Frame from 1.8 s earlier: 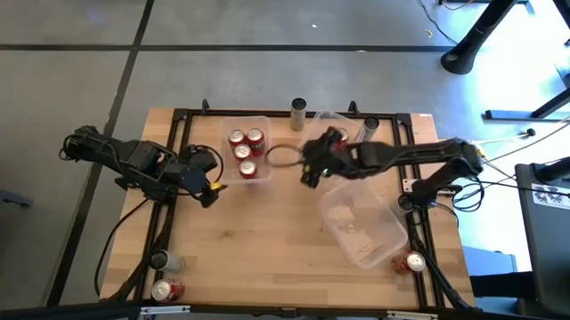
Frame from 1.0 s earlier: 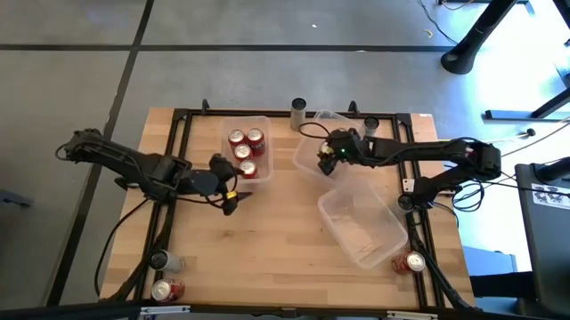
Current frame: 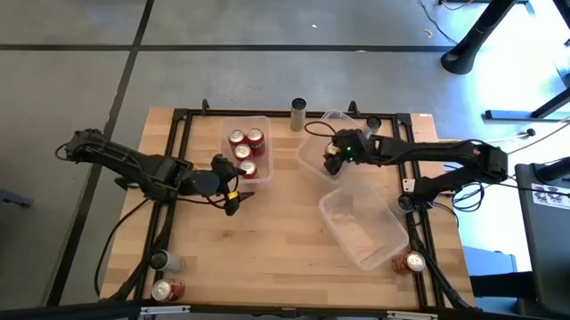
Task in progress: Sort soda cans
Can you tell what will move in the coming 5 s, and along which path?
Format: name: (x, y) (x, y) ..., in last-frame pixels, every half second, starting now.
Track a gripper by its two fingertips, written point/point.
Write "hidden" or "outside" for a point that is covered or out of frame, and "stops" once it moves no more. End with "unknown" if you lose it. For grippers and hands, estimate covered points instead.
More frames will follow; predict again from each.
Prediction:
robot's right gripper: (324, 155)/(336, 144) (327, 158)/(338, 146) (326, 160)/(338, 148) (328, 154)/(340, 143) (319, 147)/(332, 137) (316, 151)/(331, 138) (325, 160)/(337, 142) (352, 218)/(360, 197) (387, 262)/(394, 239) (399, 280)/(402, 255) (416, 271)/(422, 246)

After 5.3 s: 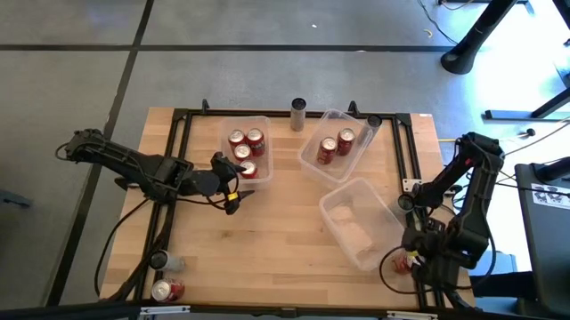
red soda can: (408, 262) (408, 264) (403, 276) (402, 276) (402, 276) (398, 282) (390, 291) (356, 260) (339, 194) (341, 148) (345, 145)
clear plastic bin: (363, 224) (363, 224) (363, 224) (363, 224) (365, 226) (366, 227) (366, 227) (368, 225) (374, 217) stops
robot's right gripper: (414, 267)/(420, 242) (411, 273)/(416, 250) (402, 286)/(410, 265) (399, 286)/(407, 265) (403, 286)/(410, 264) (409, 284)/(415, 266) (404, 305)/(409, 288) (359, 268)/(362, 250) (339, 207)/(345, 189) (346, 155)/(357, 141) (343, 159)/(352, 146)

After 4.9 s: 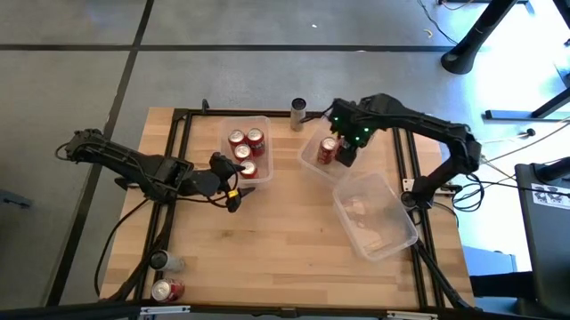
red soda can: (346, 144) (341, 151) (339, 154) stops
robot's left gripper: (246, 169)/(255, 188) (246, 169)/(255, 188) (246, 169)/(255, 188) (246, 169)/(255, 188) (246, 169)/(255, 188) (263, 179)/(267, 202) (253, 209)/(254, 235) (209, 262)/(217, 285) (166, 296)/(182, 314) (154, 281)/(171, 299) (153, 278)/(168, 298)
robot's right gripper: (344, 157)/(352, 144) (341, 162)/(349, 148) (337, 164)/(346, 151) (336, 165)/(346, 152) (336, 162)/(347, 144) (323, 185)/(331, 162) (319, 222)/(329, 200) (318, 234)/(330, 212) (314, 230)/(326, 209) stops

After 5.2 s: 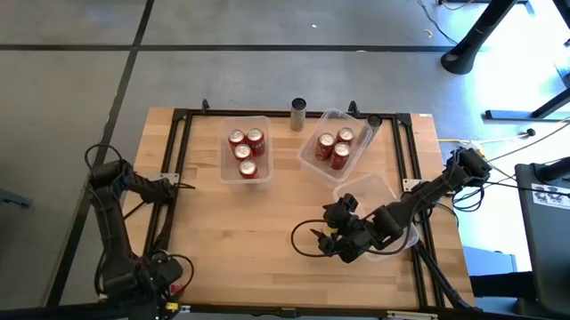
red soda can: (168, 290) (168, 290) (168, 290) (168, 290) (168, 290) (180, 286) (198, 279) (218, 264) (237, 245) (257, 227) (260, 224)
robot's left gripper: (156, 282)/(170, 302) (157, 279)/(170, 300) (159, 282)/(170, 302) (162, 280)/(169, 300) (162, 280)/(169, 300) (165, 279)/(172, 297) (187, 271)/(193, 289) (230, 233)/(234, 251) (254, 213)/(258, 229) (259, 211)/(263, 231) (235, 200)/(239, 223)
robot's right gripper: (311, 230)/(323, 208) (311, 230)/(323, 208) (311, 229)/(323, 208) (311, 229)/(323, 208) (310, 230)/(323, 209) (310, 231)/(322, 210) (310, 232)/(322, 210) (310, 232)/(321, 209) (308, 223)/(319, 200) (306, 219)/(317, 196) (288, 224)/(299, 201)

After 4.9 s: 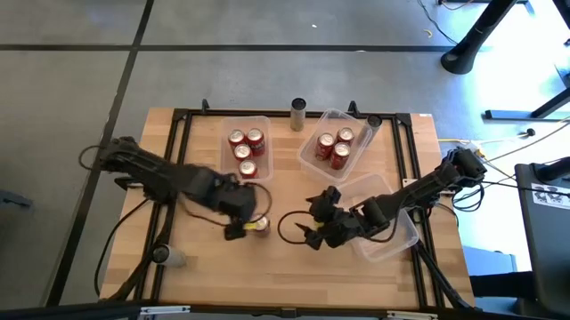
red soda can: (260, 224) (260, 224) (260, 224) (260, 224) (260, 224) (265, 216) (314, 160) (320, 149) (318, 156) (319, 161) (319, 164)
robot's left gripper: (242, 201)/(245, 224) (218, 204)/(224, 225) (217, 202)/(225, 222) (218, 201)/(226, 220) stops
robot's right gripper: (296, 223)/(307, 200) (262, 227)/(269, 203) (250, 232)/(255, 208) (252, 232)/(257, 209) (252, 232)/(258, 210) (257, 222)/(262, 204) (305, 163)/(317, 147) (311, 148)/(323, 138) (309, 154)/(321, 146) stops

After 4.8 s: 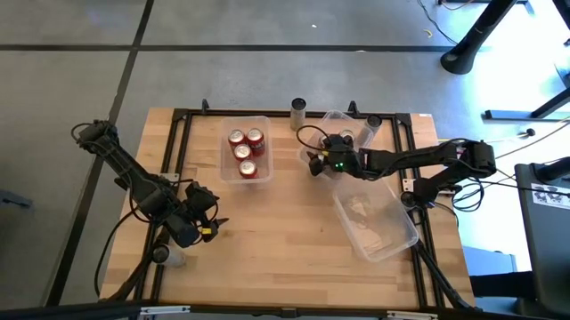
slim silver can with black top: (370, 130) (370, 130) (370, 130) (370, 130) (370, 130) (370, 130) (370, 130) (373, 129) (380, 130) (383, 143) (378, 171)
robot's right gripper: (307, 156)/(322, 146) (307, 154)/(319, 143) (342, 151)/(358, 140) (367, 117)/(386, 114) (371, 118)/(389, 118) (369, 116)/(386, 117) (365, 123)/(382, 123) (367, 123)/(380, 123) (376, 119)/(389, 117) (383, 131)/(397, 128) (378, 159)/(390, 155)

